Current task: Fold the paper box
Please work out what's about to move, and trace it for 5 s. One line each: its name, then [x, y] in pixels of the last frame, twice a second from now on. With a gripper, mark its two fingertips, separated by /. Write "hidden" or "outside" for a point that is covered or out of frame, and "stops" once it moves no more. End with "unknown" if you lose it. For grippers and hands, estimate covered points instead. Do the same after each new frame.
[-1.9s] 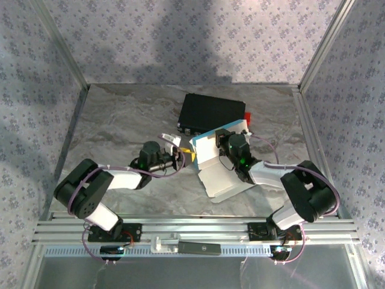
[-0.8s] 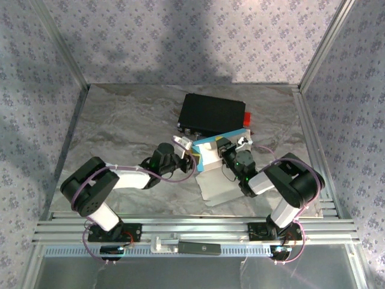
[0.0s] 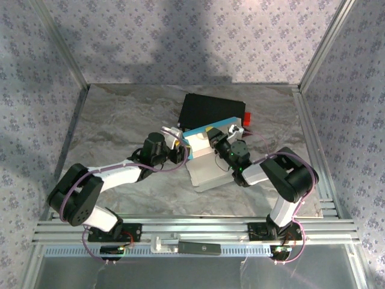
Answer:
blue and white paper box: [215, 155] [215, 163] [216, 167] [213, 159] stops
robot's left gripper: [179, 142]/[189, 147] [179, 147]/[190, 152] [177, 149]/[188, 155] [188, 160]/[197, 163] [202, 174]/[209, 174] [197, 169]/[205, 169] [184, 154]/[194, 155] [164, 155]/[169, 155] [177, 151]/[181, 153] [183, 151]/[188, 154] [186, 149]/[191, 153]
robot's right gripper: [207, 128]/[207, 128] [210, 137]/[210, 137] [208, 138]/[208, 138] [206, 130]/[206, 130] [209, 135]/[209, 135] [212, 143]/[212, 144] [211, 140]/[211, 140] stops

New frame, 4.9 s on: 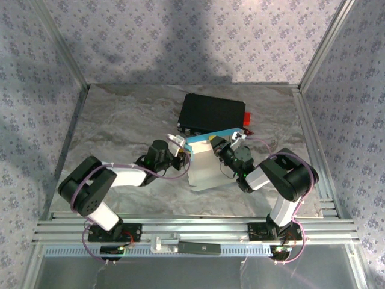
robot's left gripper: [185, 150]/[190, 153] [187, 147]/[193, 150] [190, 144]/[193, 146] [190, 143]/[195, 145] [190, 143]/[195, 146] [190, 142]/[193, 144] [191, 141]/[194, 143] [193, 141]/[193, 142] [192, 141]/[197, 142] [194, 139]/[194, 139] [192, 139]/[202, 144]

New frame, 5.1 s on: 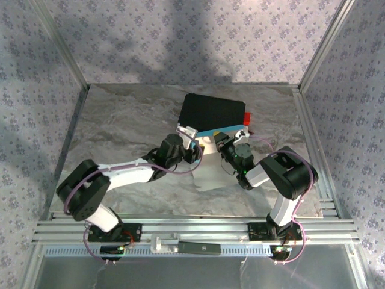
blue and white paper box: [221, 158] [222, 174] [223, 166] [225, 159] [226, 158] [230, 157] [230, 157] [221, 158] [222, 160] [222, 163] [210, 160]
robot's left gripper: [192, 140]/[202, 146] [182, 142]/[187, 144] [181, 146]/[184, 146] [191, 142]/[194, 143] [196, 143]/[200, 145] [199, 143]/[205, 145] [198, 145]/[206, 146] [185, 139]/[194, 140] [186, 151]/[195, 153] [192, 150]/[200, 153] [178, 140]/[180, 140]
robot's right gripper: [214, 134]/[214, 134] [211, 143]/[211, 143] [216, 134]/[216, 134] [217, 130]/[217, 130] [218, 130]/[218, 131] [219, 130]/[219, 130] [219, 129]/[219, 129] [214, 130]/[214, 130] [213, 137]/[213, 137] [213, 138]/[213, 139] [201, 127]/[201, 128]

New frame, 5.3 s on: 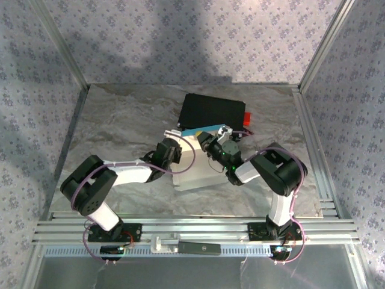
blue and white paper box: [201, 157] [199, 160] [196, 164] [196, 164] [195, 164] [193, 164] [191, 165] [190, 164] [190, 163] [191, 162] [195, 163]
robot's left gripper: [173, 144]/[175, 144] [166, 148]/[173, 150] [157, 146]/[167, 148] [159, 130]/[169, 131] [166, 143]/[171, 144] [166, 150]/[166, 150] [161, 148]/[161, 148] [161, 148]/[161, 148] [161, 148]/[161, 148] [160, 147]/[160, 147] [157, 147]/[162, 148]
robot's right gripper: [196, 134]/[196, 134] [194, 143]/[194, 143] [195, 152]/[195, 152] [200, 132]/[204, 144] [213, 133]/[217, 147] [201, 132]/[206, 148] [183, 132]/[186, 145] [184, 129]/[185, 138] [185, 124]/[186, 135] [182, 125]/[183, 133] [182, 130]/[182, 130]

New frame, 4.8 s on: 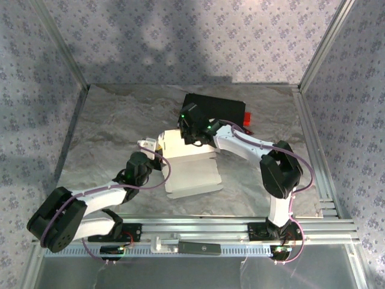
blue and white paper box: [191, 161] [201, 166] [195, 158] [195, 157] [195, 158] [196, 158] [197, 157] [198, 157] stops
robot's left gripper: [160, 147]/[160, 147] [140, 144]/[154, 144] [140, 157]/[151, 156] [142, 158]/[149, 157] [157, 165]/[160, 165] [162, 162]/[168, 164] [163, 162]/[172, 165] [165, 159]/[175, 162] [167, 156]/[177, 159] [170, 153]/[177, 154] [174, 149]/[174, 149]
robot's right gripper: [182, 128]/[182, 131] [187, 137]/[187, 137] [181, 136]/[181, 136] [181, 141]/[181, 141] [182, 142]/[182, 142] [181, 140]/[181, 140] [181, 140]/[181, 140] [182, 139]/[182, 139] [183, 138]/[183, 139] [183, 138]/[183, 138] [187, 136]/[187, 136]

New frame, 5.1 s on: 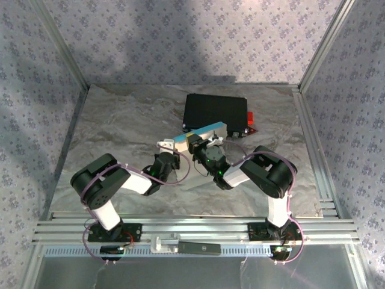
blue and white paper box: [201, 155] [196, 148] [190, 142] [189, 152] [189, 157] [189, 159] [189, 159] [189, 161] [190, 161] [191, 158] [192, 154]
robot's left gripper: [173, 149]/[174, 149] [167, 145]/[168, 145] [158, 131]/[159, 131] [160, 148]/[160, 148] [162, 149]/[162, 149] [162, 149]/[163, 149] [162, 148]/[163, 148] [163, 149]/[163, 149] [163, 149]/[163, 149] [162, 147]/[162, 147] [162, 146]/[162, 146]
robot's right gripper: [187, 135]/[187, 136] [191, 130]/[193, 138] [221, 111]/[229, 121] [215, 119]/[225, 125] [209, 121]/[218, 126] [210, 123]/[219, 127] [208, 128]/[216, 132] [207, 129]/[215, 134] [224, 130]/[232, 136] [221, 125]/[222, 133] [221, 122]/[220, 129]

